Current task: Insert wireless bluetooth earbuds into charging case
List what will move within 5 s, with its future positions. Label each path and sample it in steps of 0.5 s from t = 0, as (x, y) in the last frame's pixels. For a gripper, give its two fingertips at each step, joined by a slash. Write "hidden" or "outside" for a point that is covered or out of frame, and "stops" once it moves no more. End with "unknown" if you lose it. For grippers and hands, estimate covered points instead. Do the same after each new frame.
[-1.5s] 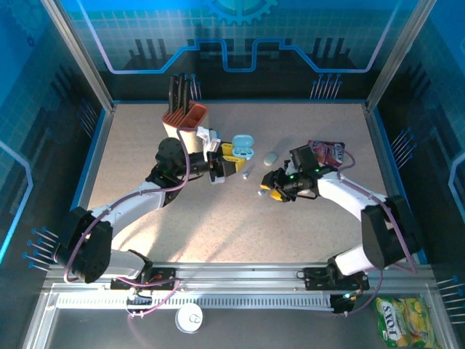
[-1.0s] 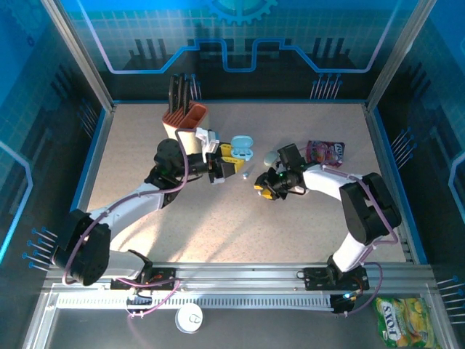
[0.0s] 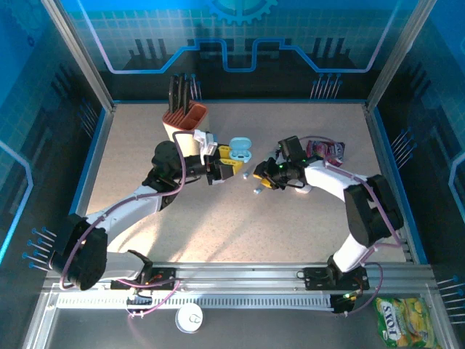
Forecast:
light blue earbud charging case: (240, 150) (240, 150) (240, 151) (240, 154) (241, 160) (243, 163) (244, 163) (244, 164) (243, 164) (242, 165) (238, 165)
light blue earbud: (259, 190) (258, 190) (258, 190) (257, 190) hidden hidden hidden hidden hidden hidden (239, 169)
robot's left gripper: (240, 152)/(242, 160) (240, 152)/(242, 160) (240, 152)/(242, 160) (239, 154)/(241, 162) (239, 163)/(241, 171) (242, 164)/(245, 171) (242, 164)/(245, 172) stops
robot's right gripper: (256, 175)/(262, 181) (259, 188)/(264, 194) (256, 189)/(261, 194) (259, 190)/(262, 192) (277, 186)/(281, 187) (271, 166)/(276, 165) (252, 164)/(257, 162) (251, 167)/(255, 165) (248, 169)/(253, 165) (245, 169)/(255, 162) (265, 153)/(277, 151)

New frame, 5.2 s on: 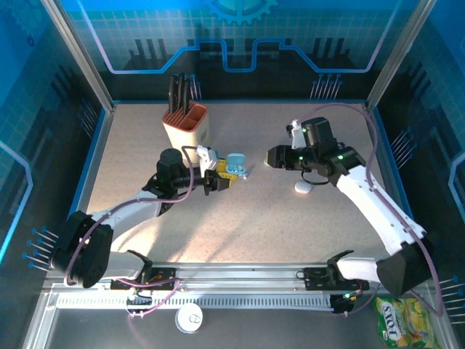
light blue earbud charging case: (235, 164) (231, 164) (226, 163) (223, 162) (223, 162) (208, 158) (183, 153) (176, 151) (176, 151) (177, 152) (190, 153)
light blue earbud: (239, 169) (235, 169) (231, 168) (227, 167) (227, 167) (213, 163) (188, 156) (182, 154) (182, 154) (183, 155) (195, 156)
robot's left gripper: (234, 166)/(237, 174) (223, 164)/(226, 171) (222, 163)/(225, 171) (222, 163)/(225, 171) (222, 163)/(225, 171) (213, 161)/(217, 168) (180, 157)/(186, 161) (176, 154)/(183, 158) (176, 154)/(183, 158) (177, 155)/(183, 159) (188, 158)/(193, 163)
robot's right gripper: (269, 156)/(281, 157) (248, 172)/(259, 175) (236, 171)/(247, 172) (240, 176)/(252, 174) (246, 177)/(255, 175) (252, 176)/(262, 174) (242, 166)/(251, 163) (241, 172)/(248, 167) (243, 174)/(249, 170) (245, 174)/(248, 172) (250, 170)/(254, 169)

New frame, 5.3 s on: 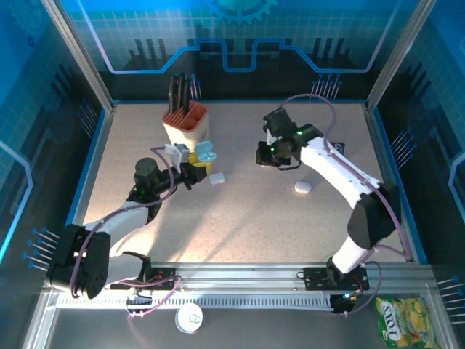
light blue earbud charging case: (205, 152) (226, 146) (236, 146) (236, 146) (235, 145) (234, 146) (233, 147) (232, 153) (233, 154) (235, 151) (236, 148)
light blue earbud: (210, 156) (232, 151) (241, 151) (241, 151) (240, 150) (239, 150) (238, 151) (237, 156) hidden hidden hidden
light blue earbud: hidden (254, 157) hidden hidden hidden hidden (230, 151) (229, 157) hidden hidden hidden
robot's left gripper: (205, 155)/(210, 161) (227, 148)/(232, 155) (235, 148)/(240, 155) (235, 147)/(240, 155) (234, 146)/(239, 153) (233, 145)/(238, 152) (231, 148)/(236, 155) (230, 154)/(235, 161) (231, 152)/(236, 159) (234, 149)/(239, 156) (236, 146)/(241, 153)
robot's right gripper: (260, 159)/(264, 160) (252, 150)/(255, 152) (237, 140)/(241, 142) (231, 143)/(235, 145) (232, 143)/(236, 144) (230, 143)/(237, 146) (237, 136)/(244, 138) (234, 134)/(238, 135) (241, 147)/(249, 149) (241, 148)/(247, 157) (239, 144)/(242, 151)

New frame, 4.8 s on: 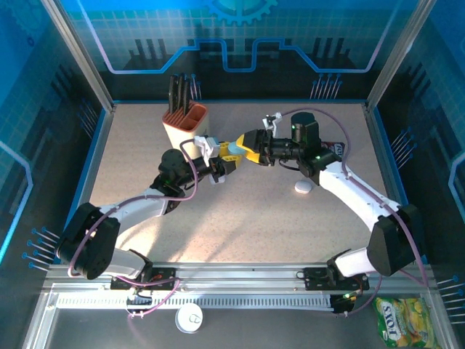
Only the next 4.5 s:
light blue earbud charging case: (236, 148) (236, 148) (245, 163) (253, 179) (262, 195) stops
robot's left gripper: (236, 146)/(241, 153) (235, 143)/(242, 154) (227, 155)/(239, 180) (225, 171)/(234, 196) (223, 172)/(233, 197) (180, 156)/(202, 168) (156, 166)/(180, 168) (157, 163)/(180, 165) stops
robot's right gripper: (238, 142)/(243, 151) (240, 145)/(241, 149) (258, 160)/(261, 164) (259, 187)/(262, 190) (260, 188)/(271, 197) (285, 154)/(307, 161) (320, 165)/(344, 170) (307, 161)/(331, 161) (299, 164)/(323, 161) (299, 164)/(323, 161)

